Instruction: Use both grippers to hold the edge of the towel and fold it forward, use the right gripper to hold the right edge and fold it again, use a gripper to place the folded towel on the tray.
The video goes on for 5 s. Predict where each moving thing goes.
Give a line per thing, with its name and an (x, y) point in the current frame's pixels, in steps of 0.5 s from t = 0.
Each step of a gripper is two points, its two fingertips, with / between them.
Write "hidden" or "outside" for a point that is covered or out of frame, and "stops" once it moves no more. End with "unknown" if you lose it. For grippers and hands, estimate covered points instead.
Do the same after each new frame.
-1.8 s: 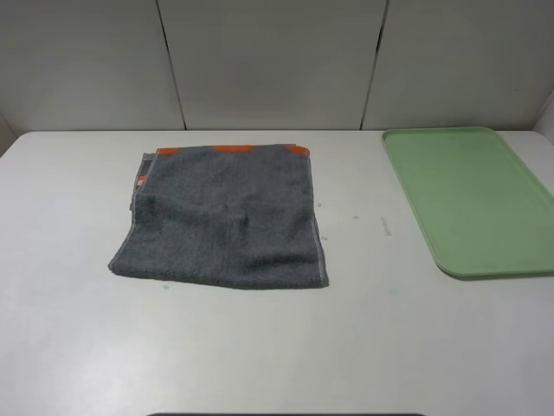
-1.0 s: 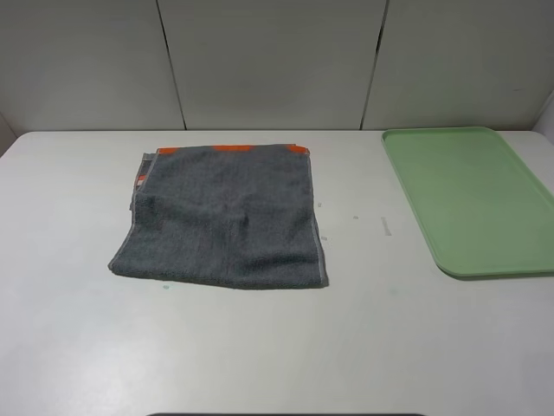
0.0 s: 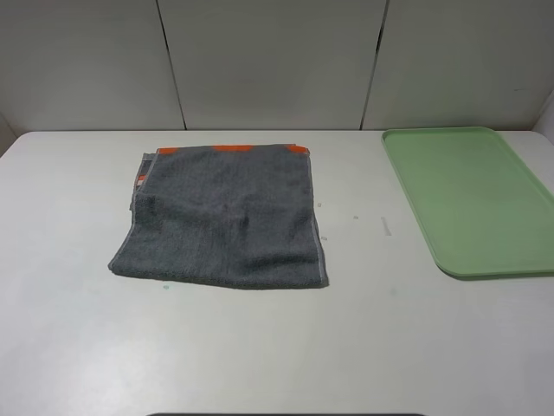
left gripper: outside outside outside outside outside (46, 351)/(35, 271) (39, 350)/(35, 272) (35, 346)/(33, 271) (35, 345)/(33, 270) (35, 344)/(33, 269) (41, 338)/(38, 263)
right gripper: outside outside outside (500, 154)/(551, 111) (417, 208)/(450, 149) (352, 260)/(367, 189) (332, 290)/(333, 218) (323, 287)/(320, 223) (315, 288)/(312, 228) (308, 289)/(303, 232) (311, 301)/(305, 245)

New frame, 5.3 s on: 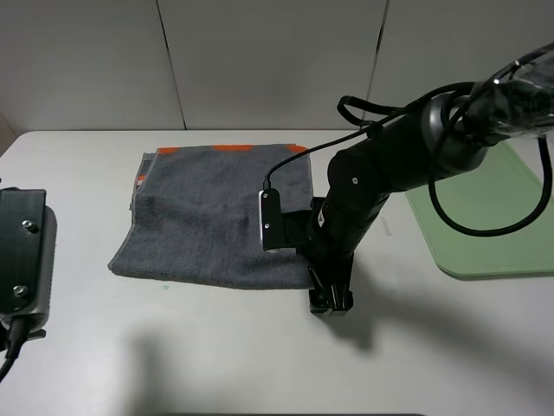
left gripper: (45, 334)/(42, 260) (70, 329)/(76, 257) (102, 323)/(112, 258) (121, 309)/(129, 250) (139, 295)/(142, 241) (147, 282)/(148, 235) (152, 270)/(152, 242) (159, 259)/(158, 251) stops
right gripper: (313, 309)/(306, 252) (311, 310)/(306, 253) (310, 311)/(305, 255) (307, 314)/(302, 256) (305, 316)/(300, 258) (304, 317)/(299, 258) (304, 317)/(299, 258) (303, 316)/(299, 260) (302, 311)/(299, 265) (300, 288)/(299, 279) (299, 286)/(298, 279)

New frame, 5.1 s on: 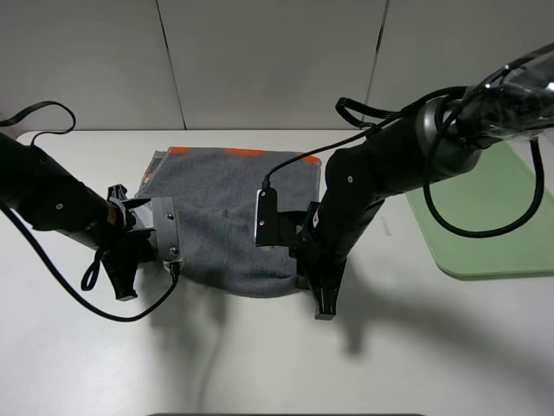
gray towel with orange pattern: (231, 220) (224, 218) (224, 225) (225, 234) (226, 244) (228, 252) (228, 254) (228, 252) (228, 251) stops
left gripper: (161, 257)/(160, 250) (132, 268)/(132, 261) (123, 270)/(123, 263) (112, 272)/(112, 264) (110, 269)/(110, 261) (118, 262)/(118, 255) (127, 250)/(127, 243) (137, 235)/(137, 228) (145, 227)/(144, 217) (149, 228)/(146, 211) (153, 230)/(148, 204)
right gripper: (299, 286)/(298, 279) (299, 273)/(299, 267) (309, 278)/(309, 271) (321, 285)/(321, 277) (328, 279)/(328, 272) (336, 268)/(336, 261) (334, 250)/(333, 243) (326, 228)/(325, 221) (320, 217)/(320, 205) (319, 223)/(318, 197) (317, 228)/(316, 189)

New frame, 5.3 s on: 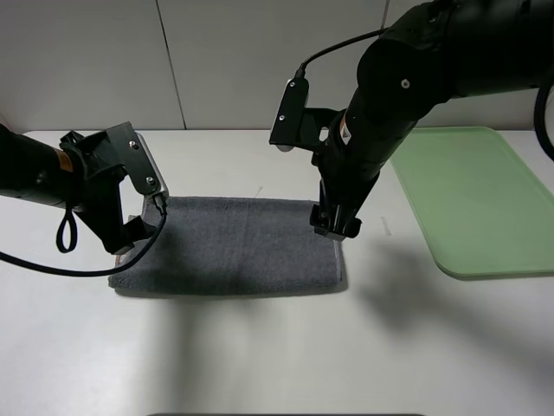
left gripper: (156, 231)/(149, 200) (116, 221)/(105, 178) (28, 224)/(7, 182) outside outside outside outside outside outside outside outside
right gripper: (316, 231)/(315, 184) (309, 237)/(319, 179) (301, 248)/(336, 198) (286, 265)/(339, 216) (284, 265)/(338, 217) (284, 265)/(338, 217) (282, 265)/(338, 217) (277, 263)/(335, 220) (266, 258)/(328, 225) (280, 225)/(346, 209) (305, 211)/(368, 205)

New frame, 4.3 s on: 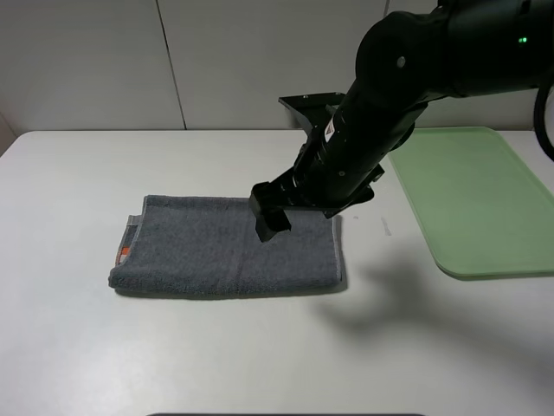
gray towel with orange pattern: (232, 247) (232, 247) (232, 247) (232, 247) (235, 247) (242, 248) (256, 243) (295, 221) (321, 205) (311, 211) (291, 221)
right gripper: (262, 240)/(329, 216) (303, 205)/(368, 200) (305, 222)/(365, 214) (308, 242)/(364, 232) (315, 251)/(356, 242) (326, 248)/(338, 245) (337, 222)/(343, 219) (364, 179)/(370, 176) (378, 151)/(384, 147) (345, 160)/(351, 156) (290, 181)/(297, 178)

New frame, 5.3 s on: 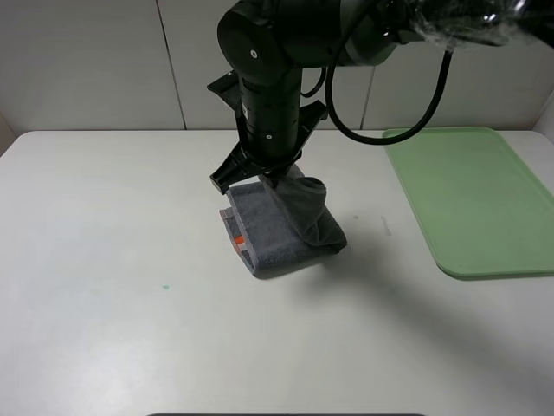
gray towel with orange pattern: (284, 224) (283, 224) (287, 223) (287, 223) (287, 223) (287, 223) (287, 223) (287, 223) (293, 219) (299, 211) (305, 203)
right gripper: (272, 186)/(278, 183) (265, 190)/(279, 182) (229, 214)/(287, 180) (255, 210)/(308, 176) (280, 205)/(329, 172) (301, 205)/(346, 172) (306, 219)/(348, 188) (307, 221)/(347, 192) (317, 212)/(330, 203) (323, 200)/(330, 195) (328, 187)/(334, 182)

